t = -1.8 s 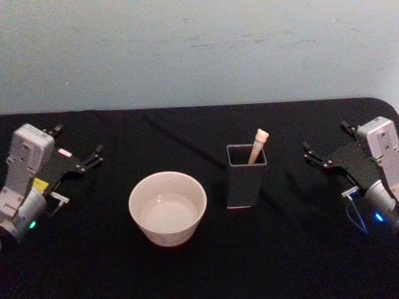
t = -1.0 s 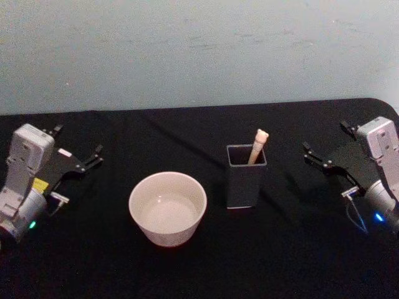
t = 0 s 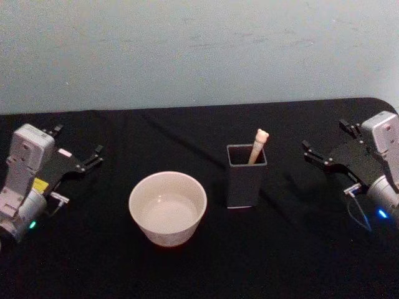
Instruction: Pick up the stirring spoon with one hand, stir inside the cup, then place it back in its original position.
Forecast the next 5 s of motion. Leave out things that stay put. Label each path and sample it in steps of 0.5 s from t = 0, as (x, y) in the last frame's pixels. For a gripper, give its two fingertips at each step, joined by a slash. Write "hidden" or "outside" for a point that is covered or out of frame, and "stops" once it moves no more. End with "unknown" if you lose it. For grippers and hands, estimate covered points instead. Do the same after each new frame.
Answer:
metal spoon with beige handle: (251, 166) (251, 166) (251, 166) (251, 166) (251, 166) (251, 166) (251, 166) (251, 166) (252, 166) (252, 165) (254, 156)
robot's right gripper: (308, 143)/(343, 123) (304, 157)/(336, 134) (280, 161)/(309, 136) (258, 157)/(285, 134) (250, 149)/(277, 128) (248, 148)/(275, 127) (248, 148)/(275, 127) (252, 144)/(270, 130) (259, 140)/(266, 135) (259, 140)/(266, 135) (262, 130)/(269, 125)

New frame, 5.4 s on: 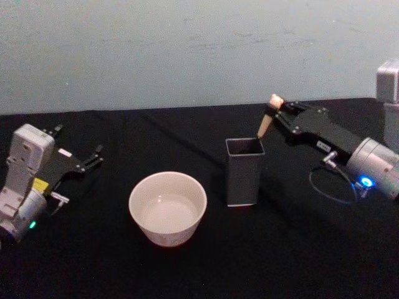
metal spoon with beige handle: (260, 135) (260, 106) (238, 105) (209, 132) (192, 165) (176, 187) (160, 197) (159, 182) (179, 180) (178, 195) (163, 195)
robot's right gripper: (272, 106)/(278, 101) (281, 73)/(288, 68) (255, 71)/(261, 68) (218, 102)/(224, 97) (199, 138)/(204, 131) (182, 164)/(188, 156) (158, 176)/(164, 169) (153, 155)/(159, 148) (178, 151)/(184, 145) (189, 174)/(194, 167) (163, 175)/(168, 167)

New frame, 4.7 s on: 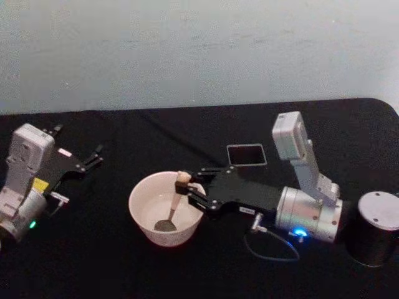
metal spoon with beige handle: (175, 202) (155, 190) (173, 176) (193, 190) (174, 190) (165, 191) (174, 195) (182, 198) (181, 191) (178, 181) (188, 182)
robot's right gripper: (180, 183)/(185, 175) (156, 165)/(162, 158) (175, 151)/(181, 145) (196, 165)/(201, 158) (174, 178)/(180, 170) (166, 154)/(172, 147) (190, 149)/(196, 143) (193, 171)/(198, 164) (164, 173)/(169, 165) (168, 156)/(173, 149) (191, 157)/(197, 150)

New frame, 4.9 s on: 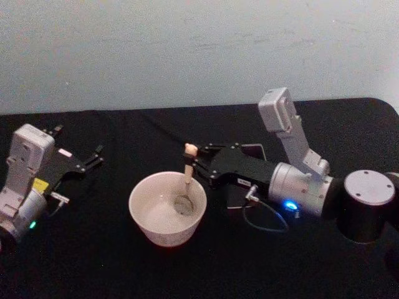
metal spoon with beige handle: (187, 180) (190, 189) (187, 181) (192, 168) (206, 147) (232, 118) (257, 108) (262, 119) (258, 137) (249, 158) (248, 166)
robot's right gripper: (188, 155)/(194, 148) (192, 161)/(197, 154) (190, 154)/(196, 147) (197, 141)/(203, 135) (215, 117)/(222, 114) (246, 86)/(252, 84) (278, 75)/(285, 73) (283, 83)/(290, 81) (273, 106)/(279, 103) (259, 129)/(265, 126) (256, 139)/(262, 136)

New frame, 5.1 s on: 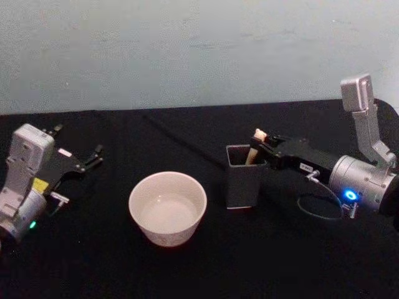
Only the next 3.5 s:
robot's right gripper: (256, 140)/(262, 137) (257, 142)/(263, 139) (256, 143)/(264, 139) (249, 146)/(269, 135) (261, 108)/(293, 96) (292, 110)/(331, 101) (287, 149)/(324, 137) (287, 148)/(324, 137)

